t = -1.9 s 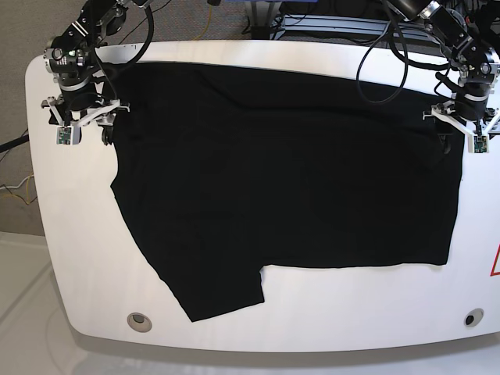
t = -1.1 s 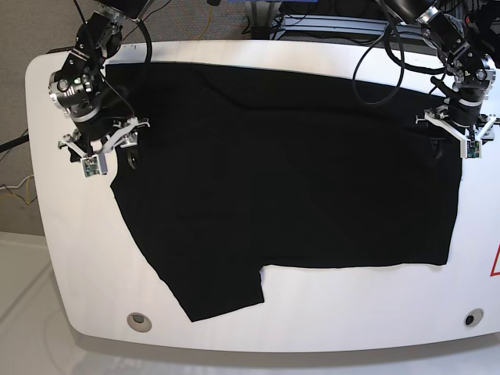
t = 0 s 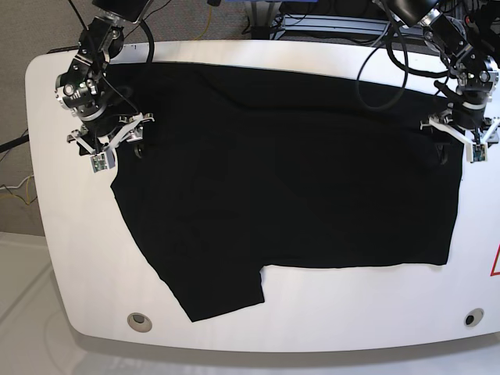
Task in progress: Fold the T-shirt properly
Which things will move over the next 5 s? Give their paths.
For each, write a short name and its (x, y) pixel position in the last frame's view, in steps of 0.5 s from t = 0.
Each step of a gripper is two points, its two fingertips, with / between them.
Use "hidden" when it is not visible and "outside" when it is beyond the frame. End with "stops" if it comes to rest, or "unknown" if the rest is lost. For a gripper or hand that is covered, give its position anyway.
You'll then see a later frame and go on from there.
robot's left gripper: (470, 163)/(444, 164) (474, 173)/(449, 174) (470, 164)/(445, 165) (471, 167)/(446, 167) (476, 175)/(451, 175) (472, 181)/(447, 182) (473, 177)/(447, 177) (473, 176)/(448, 177) (473, 176)/(448, 176) (475, 179)/(450, 180) (477, 190)/(452, 192)
robot's right gripper: (141, 159)/(115, 164) (125, 189)/(100, 190) (126, 172)/(102, 174) (117, 176)/(94, 178) (130, 185)/(107, 186) (140, 180)/(121, 181) (152, 182)/(127, 186) (143, 202)/(120, 202) (145, 213)/(124, 210) (164, 211)/(147, 209) (162, 198)/(161, 198)

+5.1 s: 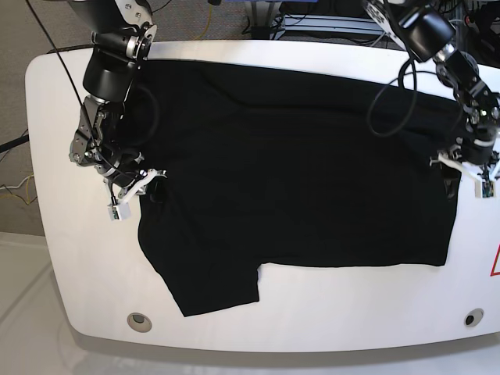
robot's left gripper: (477, 196)/(452, 198) (484, 219)/(465, 228) (477, 256)/(458, 263) (454, 259)/(434, 265) (433, 253)/(415, 261) (434, 247)/(416, 255) (430, 243)/(413, 251) (436, 244)/(419, 252) (435, 245)/(417, 253) (442, 225)/(425, 233) (448, 225)/(431, 232)
robot's right gripper: (161, 199)/(160, 199) (150, 208)/(149, 208) (154, 206)/(152, 206) (154, 203)/(153, 203) stops

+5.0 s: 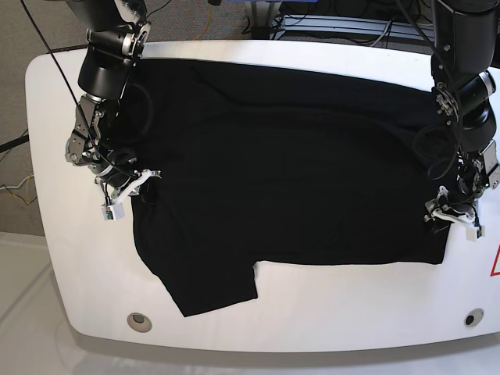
black T-shirt: (274, 173) (274, 173) (274, 171) (273, 168) (272, 167) (271, 167) (271, 166) (272, 166) (272, 166) (267, 158) (261, 149)
robot's left gripper: (448, 225)/(431, 232) (448, 223)/(431, 232) (454, 218)/(437, 226) (451, 222)/(435, 231) (447, 223)/(432, 231) (452, 221)/(436, 231) (448, 222)/(437, 229) (444, 227)/(442, 228) (445, 226)/(445, 227) (465, 222)/(464, 222) (476, 187)/(475, 187)
robot's right gripper: (154, 201)/(153, 201) (153, 200)/(152, 200) (154, 195)/(153, 195) (154, 195)/(153, 195) (154, 195)/(153, 195) (154, 192)/(153, 192) (154, 191)/(153, 191) (154, 191)/(153, 191) (154, 190)/(153, 191) (147, 188)/(146, 188) (134, 181)/(133, 181)

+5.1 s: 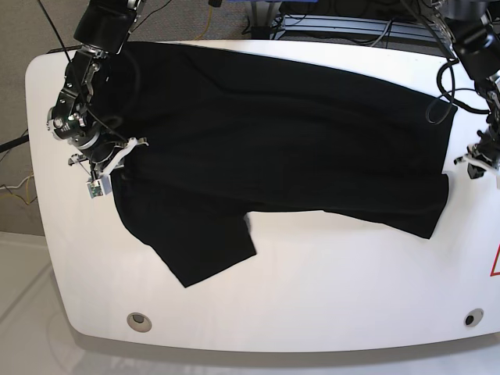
black T-shirt: (260, 148) (253, 146) (247, 145) (250, 145) (258, 146) stops
robot's left gripper: (476, 181)/(475, 181) (483, 183)/(482, 183) (484, 176)/(483, 176) (480, 178)/(476, 178) (457, 162)/(451, 163) (473, 190)/(466, 191) (488, 230)/(481, 231) (483, 232)/(456, 235) (469, 229)/(445, 234) (460, 228)/(438, 234) (450, 222)/(429, 228)
robot's right gripper: (133, 179)/(132, 179) (119, 178)/(118, 179) (121, 172)/(119, 172) (130, 175)/(128, 175) (154, 167)/(153, 167) stops

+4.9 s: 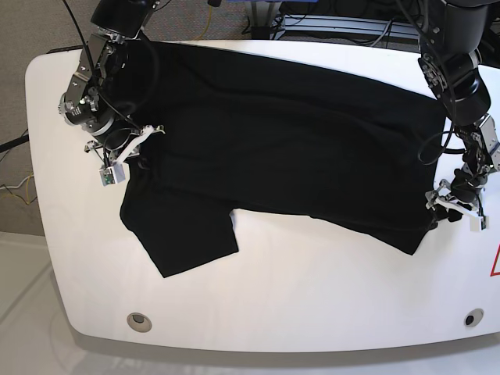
black T-shirt: (255, 146) (255, 146) (255, 146) (255, 146) (256, 146) (259, 146) (261, 147) (264, 150) (266, 151) (266, 150) (262, 144)
robot's left gripper: (451, 223)/(429, 229) (439, 220)/(417, 227) (430, 221)/(409, 226) (424, 224)/(402, 229) (415, 226)/(414, 227) (423, 239)/(423, 239) (417, 232)/(417, 232) (420, 234)/(420, 234) (424, 240)/(424, 240) (434, 241)/(433, 241) (435, 226)/(434, 226)
robot's right gripper: (150, 168)/(149, 168) (150, 167)/(149, 167) (150, 167)/(149, 167) (150, 167)/(149, 167) (150, 167)/(149, 167) (151, 167)/(149, 167) (153, 167)/(152, 167) (150, 181)/(149, 181) (150, 179)/(148, 179) (143, 176)/(142, 177) (141, 166)/(139, 167)

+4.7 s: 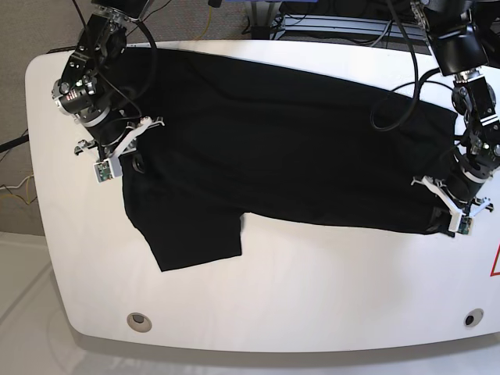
black T-shirt: (266, 148) (260, 141) (254, 134) (250, 127) (250, 120) (249, 114) (246, 110) (242, 107) stops
robot's left gripper: (432, 231)/(432, 231) (439, 224)/(439, 224) (447, 215)/(447, 215) (452, 205)/(452, 204) (458, 191)/(457, 191) (460, 183)/(460, 183) (456, 164)/(456, 164) (448, 152)/(447, 152) (440, 146)/(439, 145) (442, 147)/(438, 145) (457, 161)/(429, 149)
robot's right gripper: (144, 171)/(142, 171) (136, 162)/(135, 162) (112, 161)/(111, 161) (109, 151)/(108, 151) (111, 134)/(109, 134) (113, 121)/(112, 121) (114, 108)/(113, 109) (116, 100)/(114, 100) (119, 93)/(118, 93) (120, 94)/(118, 94) (127, 93)/(106, 97)

